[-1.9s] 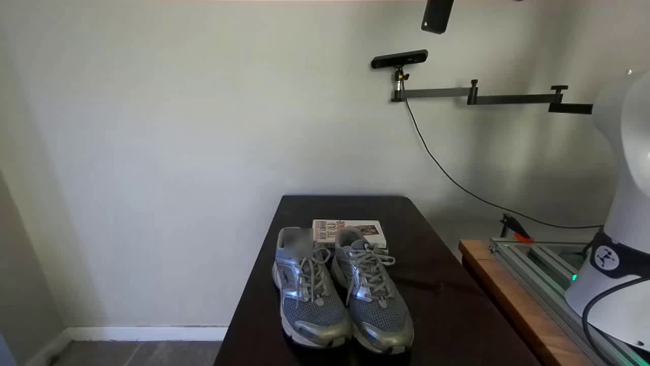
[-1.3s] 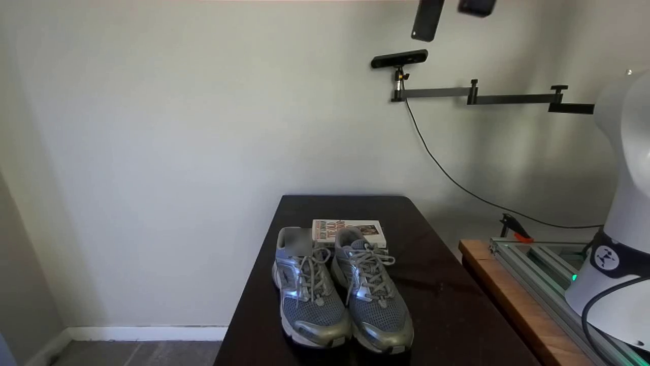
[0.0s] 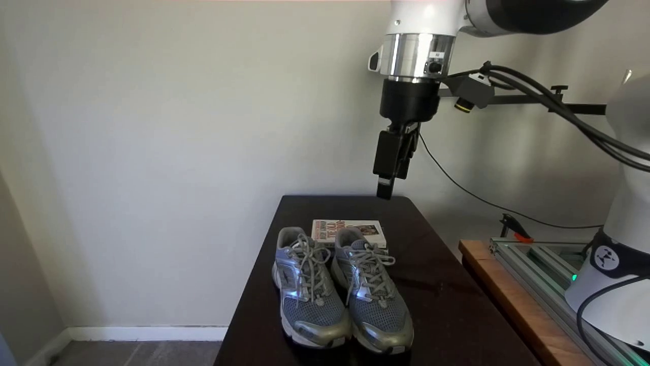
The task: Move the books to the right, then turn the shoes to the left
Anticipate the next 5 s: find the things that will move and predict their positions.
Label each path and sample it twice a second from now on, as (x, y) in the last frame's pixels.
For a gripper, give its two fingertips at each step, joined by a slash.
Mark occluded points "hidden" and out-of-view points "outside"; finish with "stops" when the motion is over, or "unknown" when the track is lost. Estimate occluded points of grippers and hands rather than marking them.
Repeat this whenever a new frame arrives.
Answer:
gripper: (398, 177)/(383, 196) (388, 180)/(379, 200) (386, 203)/(382, 222) (384, 224)/(384, 244) (377, 243)/(379, 263) (372, 256)/(373, 264) (375, 253)/(375, 253) (376, 240)/(376, 241) (370, 242)/(370, 242) (360, 249)/(360, 249) (360, 249)/(359, 249)

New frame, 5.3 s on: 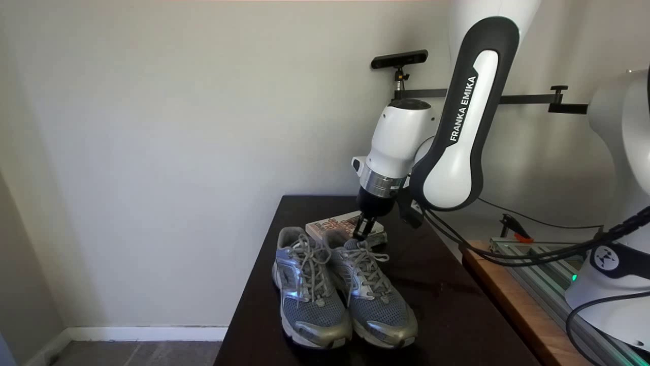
white paperback book with red lettering: (345, 229) (342, 226) (339, 224) (338, 224) (337, 225) (337, 225) (337, 224) (335, 222) stops
dark-covered book: (348, 238) (345, 235) (342, 233) (341, 233) (340, 233) (340, 233) (340, 232) (339, 230) stops
gripper: (357, 245)/(357, 246) (359, 242)/(358, 243) (357, 237)/(357, 237) (347, 240)/(347, 240) (343, 242)/(342, 242) (348, 244)/(347, 244) (346, 242)/(346, 242) (345, 237)/(345, 237) (349, 229)/(349, 229) (344, 234)/(344, 234) (344, 241)/(344, 241)

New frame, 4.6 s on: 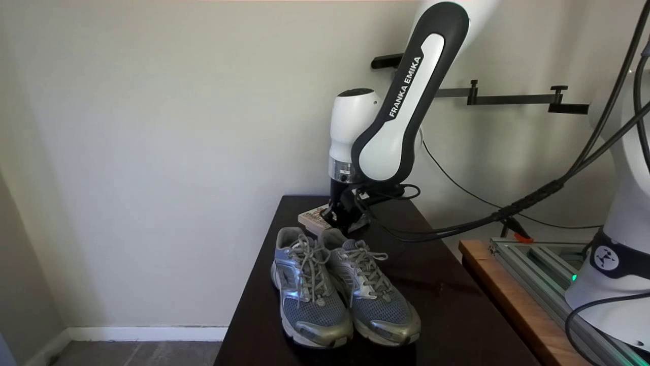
white paperback book with red lettering: (332, 219) (332, 219) (332, 219) (331, 218) (328, 216) (326, 214) (325, 212) stops
gripper: (343, 236)/(342, 236) (345, 240)/(345, 240) (346, 234)/(346, 234) (349, 235)/(349, 235) (347, 231)/(347, 231) (346, 225)/(346, 225) (346, 218)/(345, 218) (340, 213)/(340, 213) (330, 207)/(330, 207) (345, 210)/(337, 212) (368, 206)/(344, 215)

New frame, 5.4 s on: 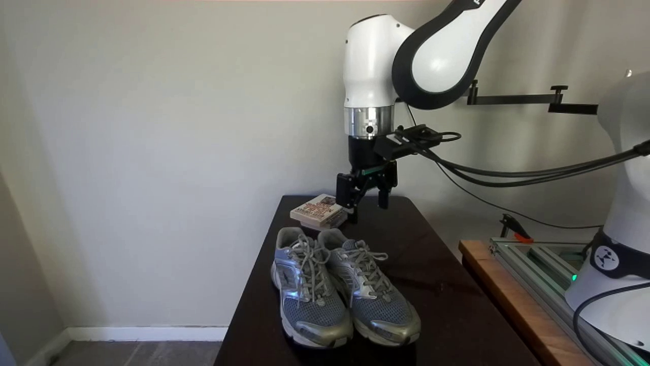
gray and blue running shoe: (369, 288) (369, 288) (369, 288) (369, 288) (369, 288) (367, 286) (371, 269) (377, 245) (378, 233) (378, 229) (385, 237)
gripper: (381, 207)/(353, 221) (379, 211)/(351, 223) (373, 221)/(347, 235) (365, 228)/(339, 242) (360, 241)/(341, 253) (354, 249)/(348, 253) (352, 237)/(350, 239) (347, 216)/(346, 218) (348, 209)/(348, 212) (345, 213)/(346, 215) (351, 224)/(352, 227)

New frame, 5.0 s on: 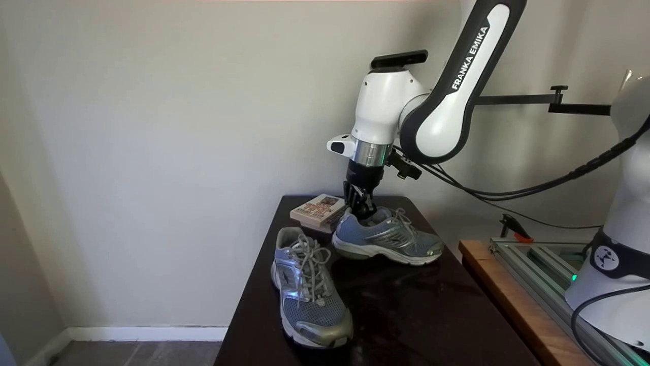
gray and blue running shoe: (385, 237) (388, 235) (385, 235) (381, 238) (380, 239) (380, 239) (380, 239) (380, 239) (388, 233) (399, 225) (394, 222)
gripper: (351, 224)/(352, 227) (355, 220)/(356, 224) (349, 207)/(353, 221) (352, 204)/(353, 224) (360, 198)/(354, 216) (374, 200)/(358, 218) (365, 211)/(338, 225) (359, 224)/(335, 235) (355, 229)/(346, 232) (360, 225)/(354, 226) (355, 219)/(349, 220)

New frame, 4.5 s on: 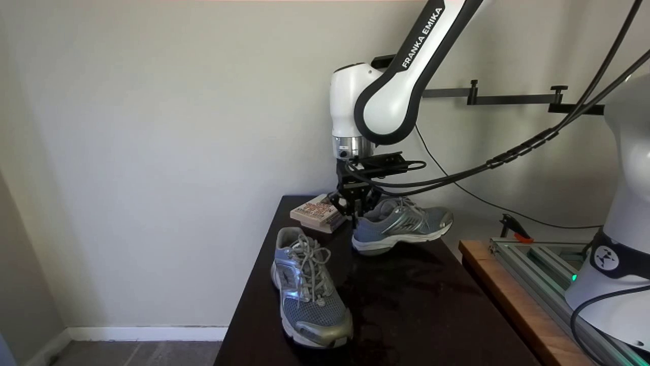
gray and blue running shoe: (399, 225) (393, 222) (386, 225) (378, 228) (372, 231) stops
gray and blue running shoe: (309, 290) (309, 290) (309, 290) (309, 290) (309, 290) (309, 290) (309, 290) (309, 290) (309, 290) (315, 288) (326, 285)
gripper: (360, 225)/(354, 226) (354, 219)/(348, 219) (342, 217)/(336, 217) (336, 219)/(330, 219) (334, 217)/(313, 214) (325, 213)/(289, 209) (325, 222)/(288, 224) (339, 231)/(305, 240) (336, 240)/(305, 251) (324, 247)/(311, 252) (317, 248)/(314, 249)

